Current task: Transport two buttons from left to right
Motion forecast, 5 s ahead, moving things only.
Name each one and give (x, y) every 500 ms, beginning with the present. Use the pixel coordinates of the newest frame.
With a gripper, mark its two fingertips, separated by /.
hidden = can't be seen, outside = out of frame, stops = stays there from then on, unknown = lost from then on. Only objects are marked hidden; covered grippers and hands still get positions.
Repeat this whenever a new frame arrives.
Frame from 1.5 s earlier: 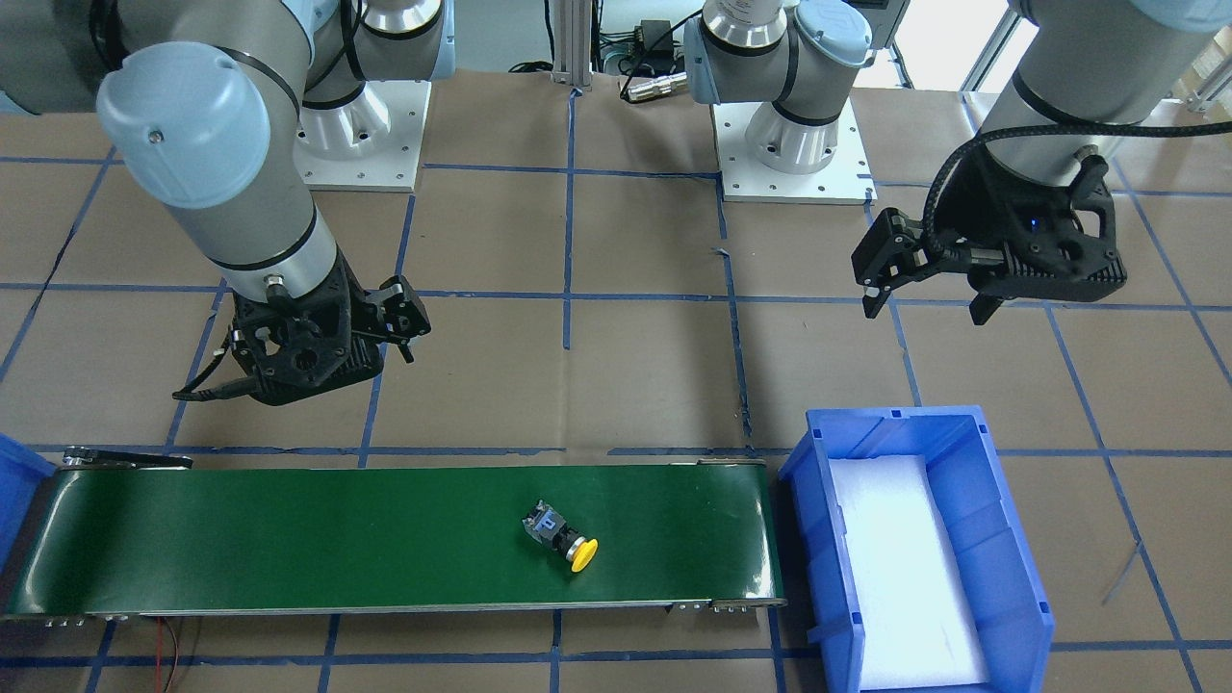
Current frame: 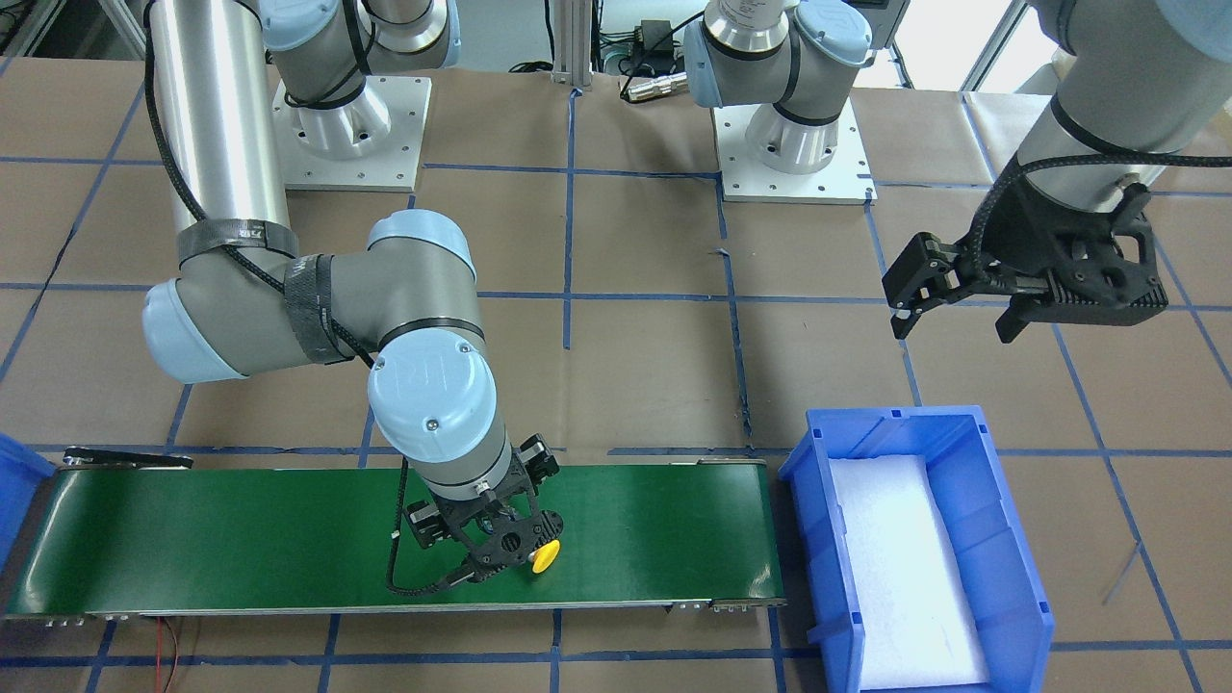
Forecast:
yellow-capped push button: (526, 541) (517, 543) (500, 546) (376, 561) (268, 574) hidden hidden hidden hidden hidden hidden
robot's left gripper: (993, 337)/(897, 333) (987, 353)/(894, 351) (985, 362)/(893, 360) (982, 363)/(890, 360) (979, 364)/(888, 360) (972, 368)/(882, 364) (973, 373)/(882, 370) (979, 391)/(889, 389) (978, 389)/(887, 387) (956, 390)/(864, 385) (929, 385)/(835, 378)
robot's right gripper: (529, 490)/(458, 530) (529, 496)/(464, 533) (511, 502)/(464, 531) (442, 524)/(413, 539) (259, 529)/(224, 540) (31, 494)/outside outside outside outside outside outside

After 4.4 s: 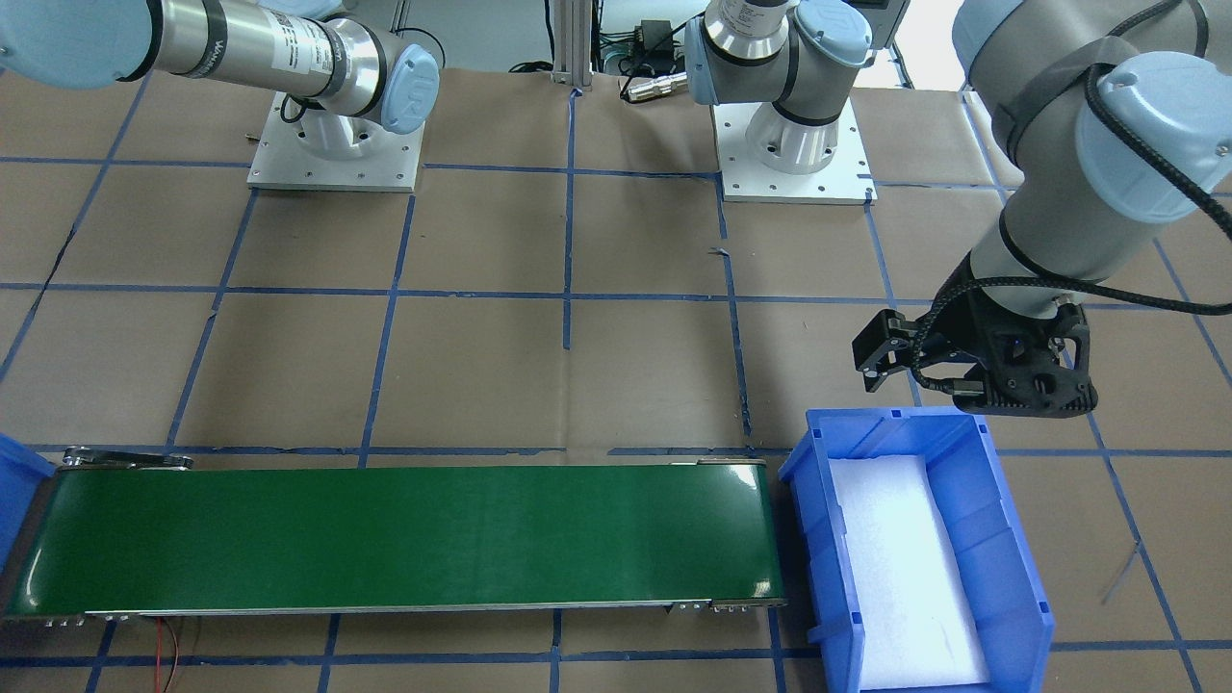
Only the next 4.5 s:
robot's left gripper: (962, 388)/(870, 385) (926, 390)/(833, 382) (936, 367)/(839, 363) (934, 368)/(837, 366) (929, 372)/(833, 370) (928, 375)/(832, 372) (935, 378)/(839, 376) stops
robot's right gripper: outside outside outside outside outside outside outside (239, 517)/(141, 542) (316, 340)/(216, 350) (321, 272)/(223, 278)

